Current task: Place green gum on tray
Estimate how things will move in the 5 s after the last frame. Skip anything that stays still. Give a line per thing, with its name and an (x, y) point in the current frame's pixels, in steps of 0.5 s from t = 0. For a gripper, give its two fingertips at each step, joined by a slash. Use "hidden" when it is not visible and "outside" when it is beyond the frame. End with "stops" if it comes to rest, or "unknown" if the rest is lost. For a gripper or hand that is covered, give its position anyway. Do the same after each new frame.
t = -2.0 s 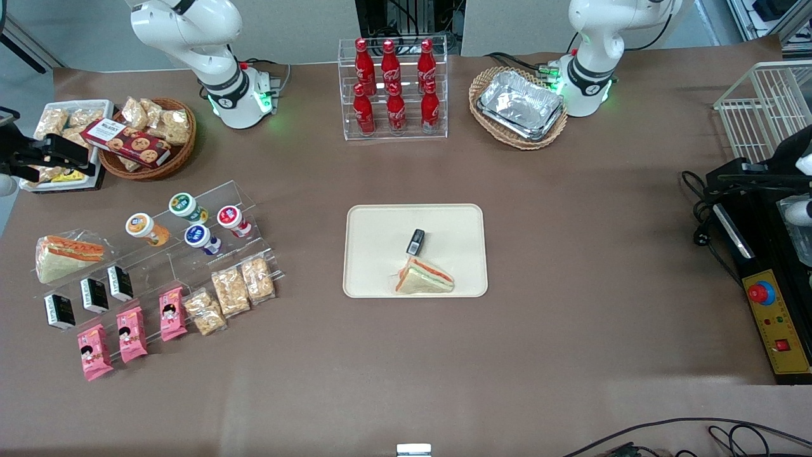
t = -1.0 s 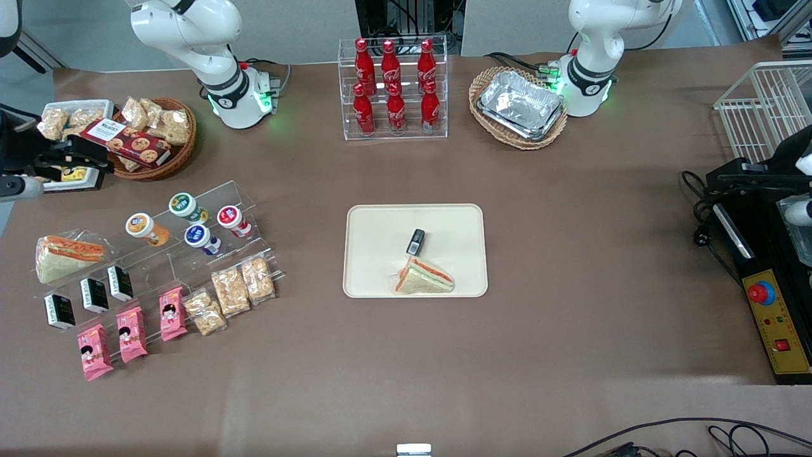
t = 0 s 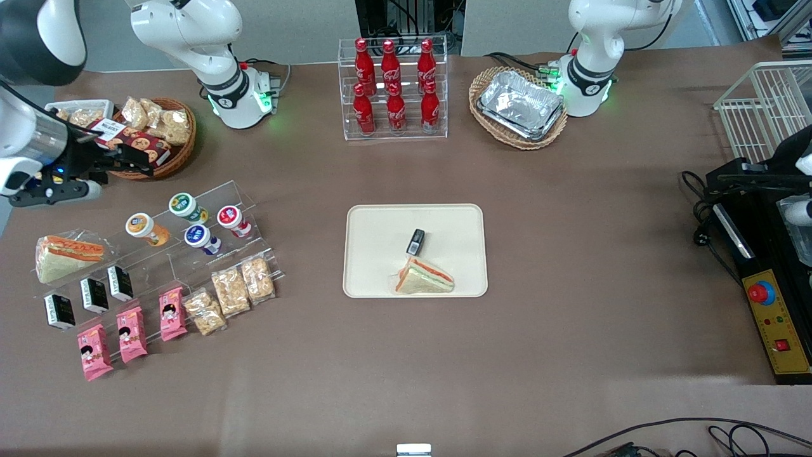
green gum bottle: (188, 207) (188, 207) (188, 207) (188, 207) (188, 207) (188, 207) (187, 206) (164, 187) (175, 170) (246, 165) (318, 175)
robot gripper: (152, 173)/(147, 156) (170, 184)/(167, 167) (181, 195)/(182, 177) (189, 206)/(196, 186) (191, 212)/(202, 192) (188, 214)/(198, 195) (184, 214)/(195, 197) (160, 192)/(170, 175) (170, 175)/(179, 156) (242, 171)/(252, 152) (315, 181)/(328, 163)

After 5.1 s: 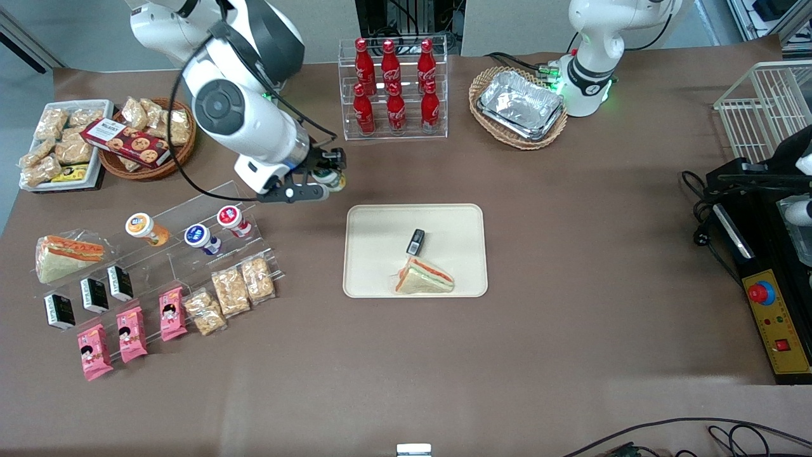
green gum bottle: (330, 178) (363, 198) (375, 215) (378, 221) stops
robot gripper: (327, 184)/(340, 166) (360, 200)/(374, 186) (371, 219)/(388, 207) (372, 224)/(390, 214) (373, 227)/(391, 219) (372, 229)/(392, 219) (370, 230)/(396, 218) (370, 230)/(396, 219) (369, 232)/(395, 222) (324, 219)/(342, 210) (233, 196)/(248, 185)

